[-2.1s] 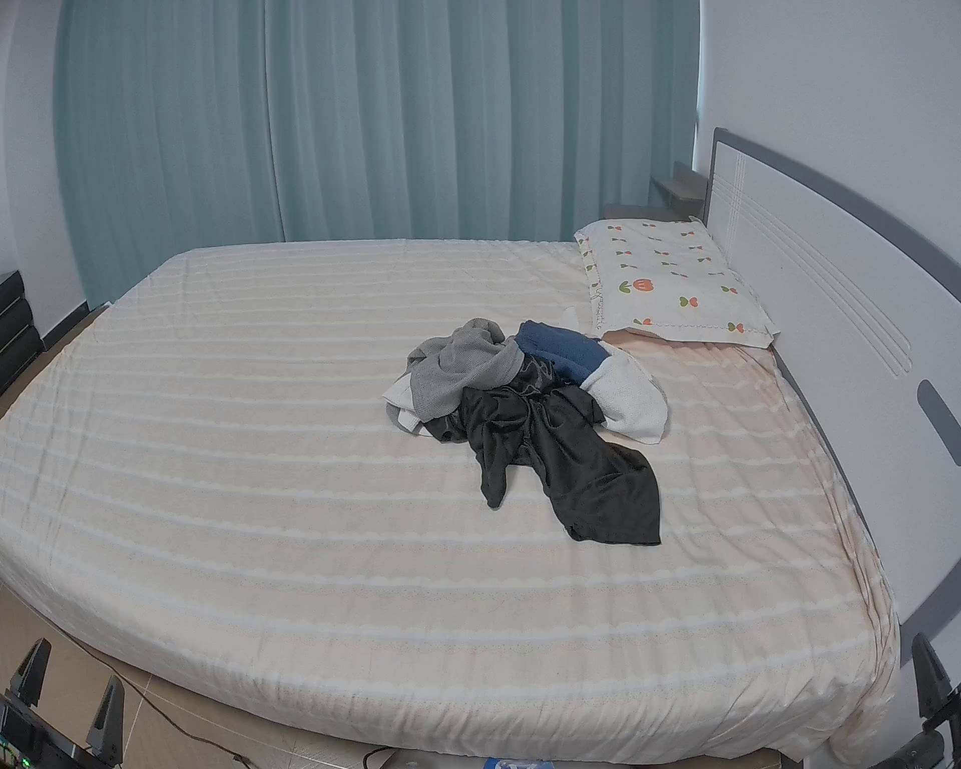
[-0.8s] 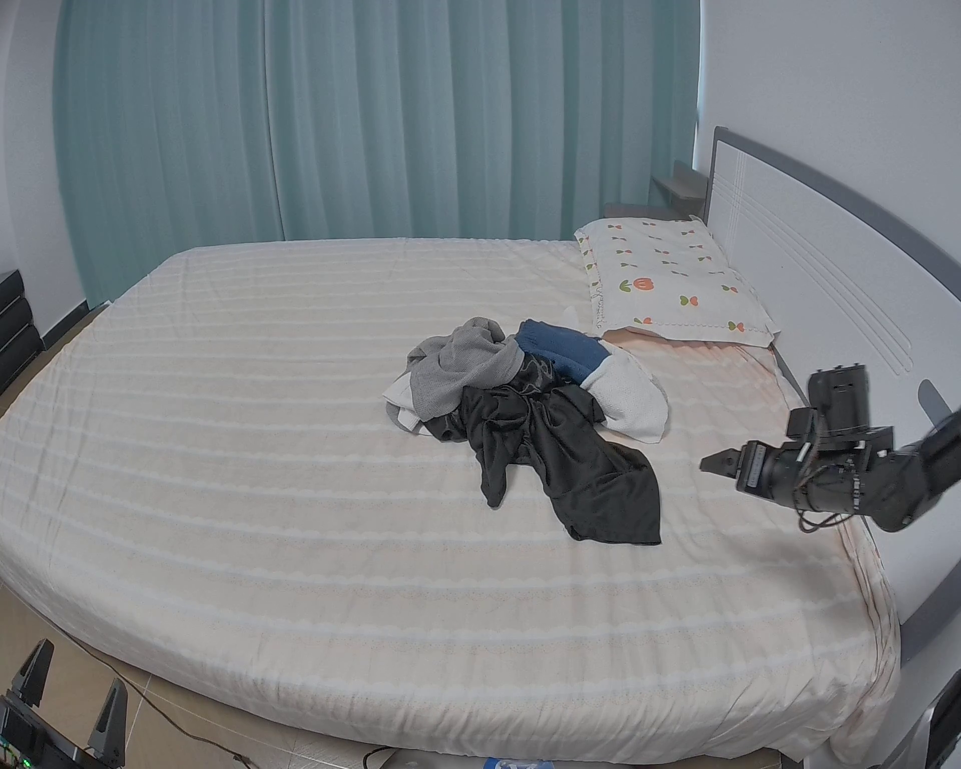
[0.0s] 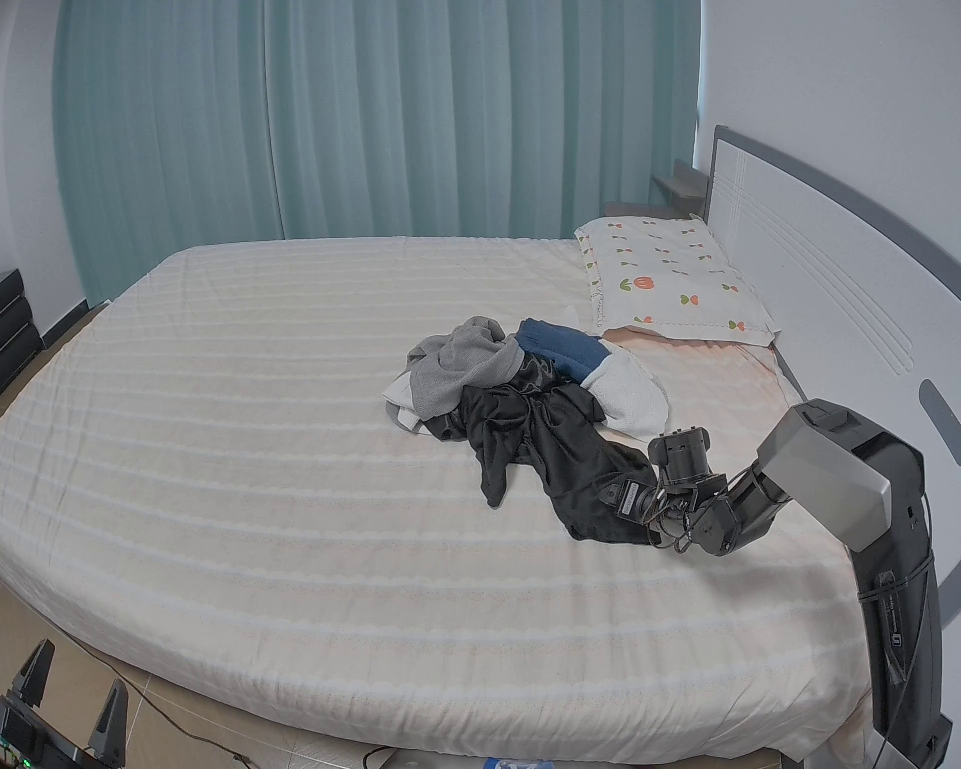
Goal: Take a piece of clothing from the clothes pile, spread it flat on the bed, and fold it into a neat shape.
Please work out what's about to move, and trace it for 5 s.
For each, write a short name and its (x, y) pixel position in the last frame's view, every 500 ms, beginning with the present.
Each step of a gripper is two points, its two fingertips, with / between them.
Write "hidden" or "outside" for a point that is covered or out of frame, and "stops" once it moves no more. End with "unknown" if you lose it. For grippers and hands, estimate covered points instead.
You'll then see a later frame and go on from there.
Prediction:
black T-shirt: (563, 455) (563, 455) (553, 446) (558, 450) (570, 461) (585, 474) (596, 482) (593, 479) stops
robot's left gripper: (50, 642)/(119, 681) (51, 642)/(119, 681) (52, 643)/(120, 682) (1, 555)/(49, 594) (128, 499)/(195, 524) (322, 526)/(401, 533) (401, 505)/(475, 522) (429, 467)/(496, 488) (453, 483)/(511, 499) (474, 482)/(478, 481) (419, 468)/(423, 467)
robot's right gripper: (608, 487)/(660, 506) (618, 494)/(622, 495) (621, 462)/(624, 464) (616, 395)/(619, 398) (619, 360)/(622, 363) (625, 386)/(628, 389) (646, 384)/(648, 387) (640, 373)/(642, 377) (643, 362)/(646, 366) (659, 358)/(661, 361) (679, 342)/(681, 345)

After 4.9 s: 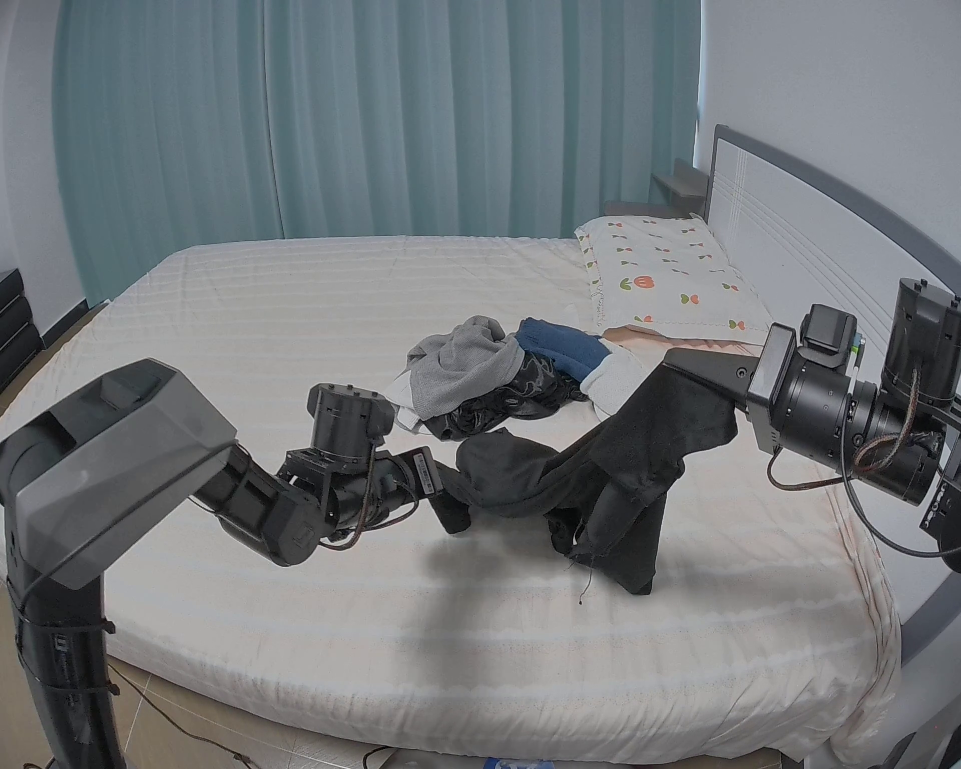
black T-shirt: (598, 472) (581, 469) (586, 443) (581, 465) (589, 463) (591, 458) (588, 460) (575, 468) (556, 478) (532, 516) (525, 521)
robot's left gripper: (427, 472)/(430, 471) (381, 443)/(385, 440) (382, 470)/(386, 467) (410, 518)/(420, 514) (394, 528)/(461, 545) (408, 514)/(468, 543) (436, 526)/(448, 528) (420, 458)/(425, 456) (385, 420)/(388, 415) (377, 490)/(380, 484) (371, 516)/(374, 511)
robot's right gripper: (674, 345)/(676, 349) (663, 312)/(666, 316) (654, 284)/(656, 288) (661, 305)/(663, 309) (666, 282)/(668, 286) (668, 275)/(670, 279) (666, 279)/(668, 283) (660, 273)/(662, 277) (663, 333)/(665, 336) (667, 398)/(669, 400) (666, 418)/(668, 421)

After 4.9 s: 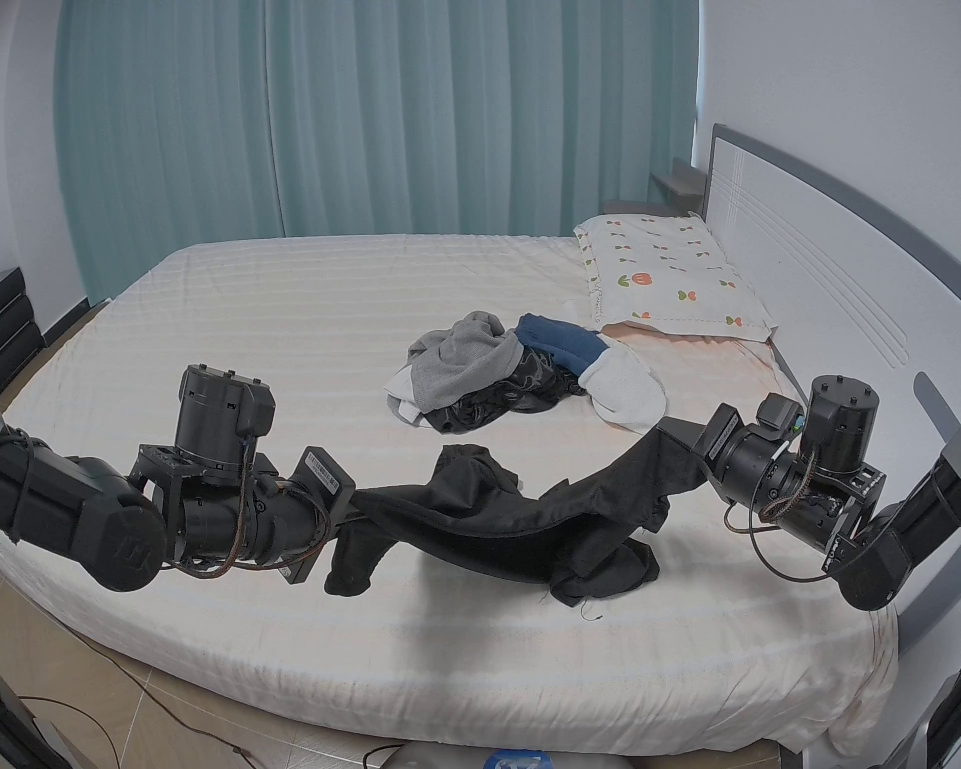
black T-shirt: (526, 523) (522, 512) (530, 515) (536, 515) (541, 517) (541, 520) (544, 523) (547, 523) (549, 531) (547, 538) (542, 543)
robot's left gripper: (371, 514)/(374, 509) (369, 508)/(372, 503) (362, 501)/(365, 495) (352, 490)/(355, 484) (347, 484)/(349, 478) (340, 483)/(343, 477) (341, 487)/(344, 481) (343, 489)/(345, 483) (345, 484)/(347, 479) (349, 499)/(351, 493) (339, 516)/(342, 510)
robot's right gripper: (666, 415)/(668, 418) (661, 418)/(663, 421) (655, 407)/(658, 410) (652, 388)/(654, 391) (652, 382)/(654, 385) (648, 382)/(650, 385) (645, 386)/(647, 389) (651, 381)/(653, 384) (651, 387)/(653, 390) (665, 414)/(667, 416) (718, 412)/(719, 414)

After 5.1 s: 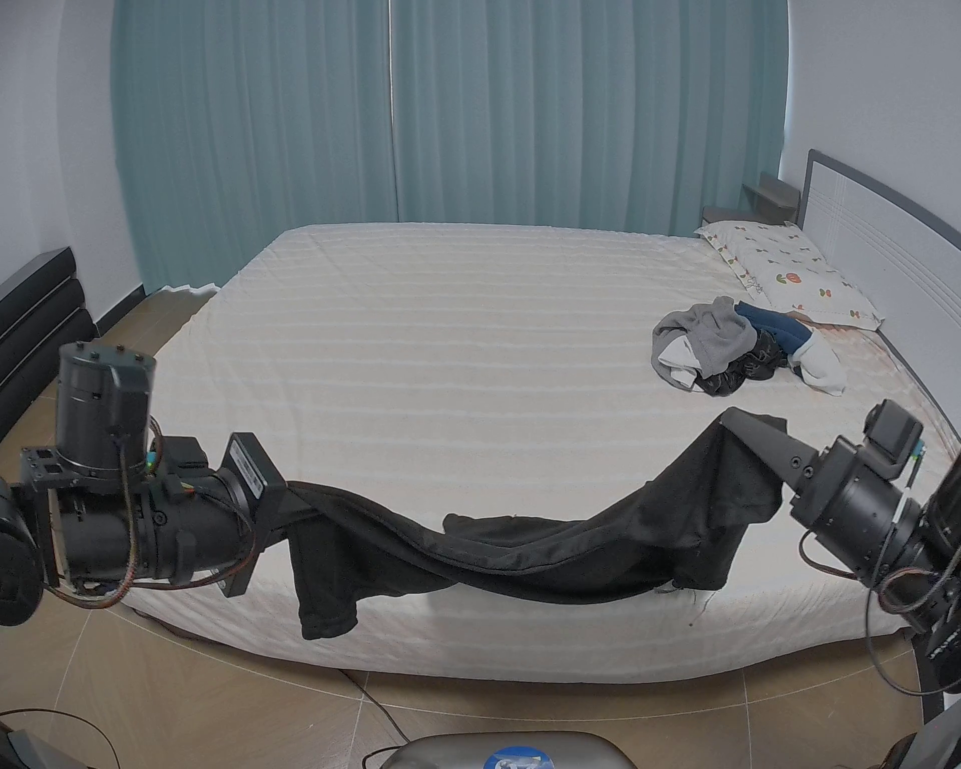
black T-shirt: (541, 544) (546, 501) (551, 457) (547, 447) (545, 495) (539, 539) (529, 568) (522, 582) stops
robot's left gripper: (331, 508)/(334, 502) (261, 401)/(263, 393) (259, 345)/(262, 337) (315, 358)/(318, 353) (357, 365)/(359, 360) (379, 405)/(381, 400) (391, 444)/(398, 429) (364, 475)/(393, 417) (334, 452)/(372, 402) (334, 442)/(376, 400) (330, 471)/(375, 433)
robot's right gripper: (736, 406)/(737, 408) (916, 137)/(914, 143) (808, 79)/(809, 84) (718, 151)/(720, 155) (678, 186)/(680, 189) (644, 277)/(647, 279) (631, 355)/(649, 368) (624, 390)/(667, 420) (648, 388)/(689, 420) (653, 394)/(694, 426) (652, 406)/(692, 439)

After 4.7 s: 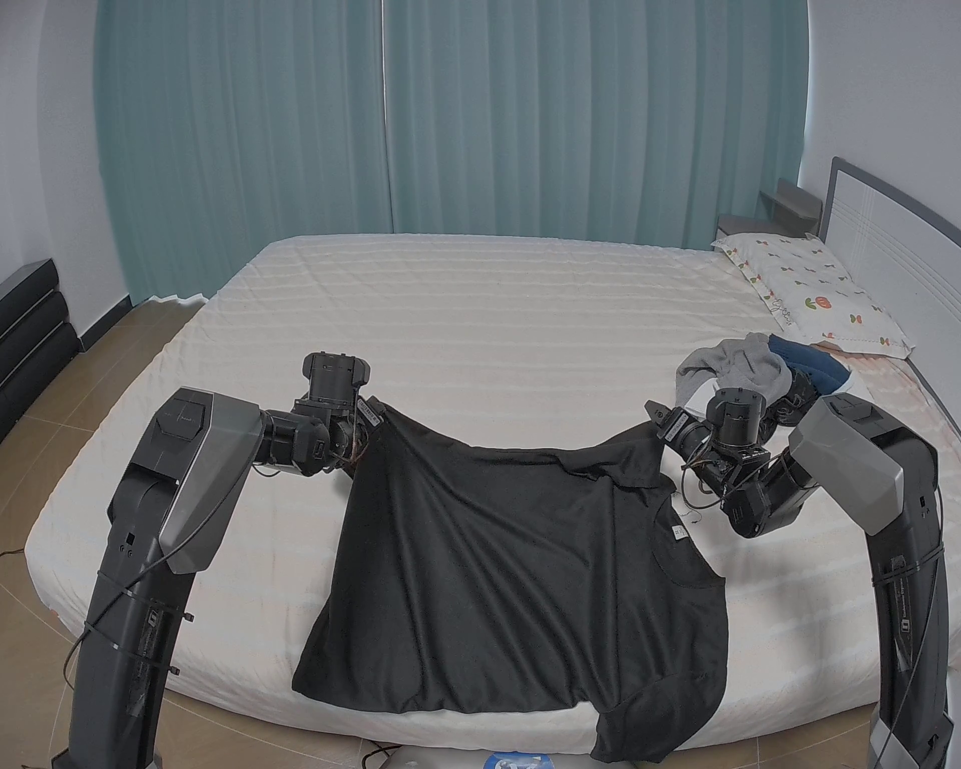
robot's left gripper: (333, 450)/(377, 410) (310, 484)/(360, 452) (307, 459)/(352, 415) (310, 503)/(352, 455) (327, 516)/(351, 453) (326, 524)/(349, 460) (326, 527)/(350, 464) (326, 528)/(349, 464) (326, 529)/(348, 465) (325, 546)/(347, 481) (322, 595)/(350, 530)
robot's right gripper: (653, 399)/(693, 431) (651, 417)/(691, 448) (645, 420)/(684, 455) (633, 426)/(671, 463) (605, 451)/(644, 490) (607, 443)/(633, 469) (629, 380)/(631, 382) (619, 386)/(655, 423) (644, 424)/(681, 463) (681, 483)/(713, 527) (687, 547)/(708, 592)

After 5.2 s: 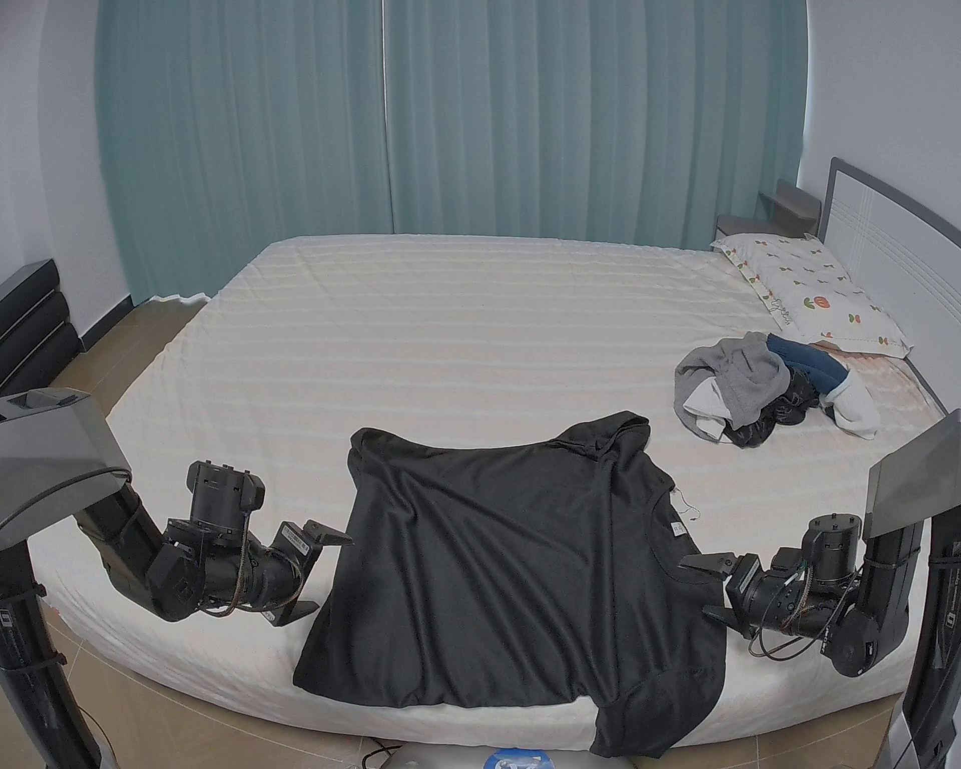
black T-shirt: (518, 577) (518, 566) (518, 555) (518, 553) (517, 552) (514, 551) stops
robot's left gripper: (318, 602)/(350, 540) (304, 619)/(346, 566) (286, 646)/(340, 609) (294, 645)/(351, 615) (318, 622)/(322, 620) (301, 622)/(305, 620) (283, 632)/(313, 619) (280, 635)/(338, 607) (288, 616)/(291, 614) (264, 597)/(267, 595) (248, 586)/(250, 584)
robot's right gripper: (685, 556)/(707, 602) (683, 562)/(705, 606) (682, 562)/(704, 607) (682, 561)/(704, 606) (682, 561)/(704, 606) (684, 559)/(706, 604) (684, 562)/(708, 605) (682, 566)/(708, 605) (686, 567)/(713, 605) (682, 582)/(717, 611) (681, 577)/(716, 605)

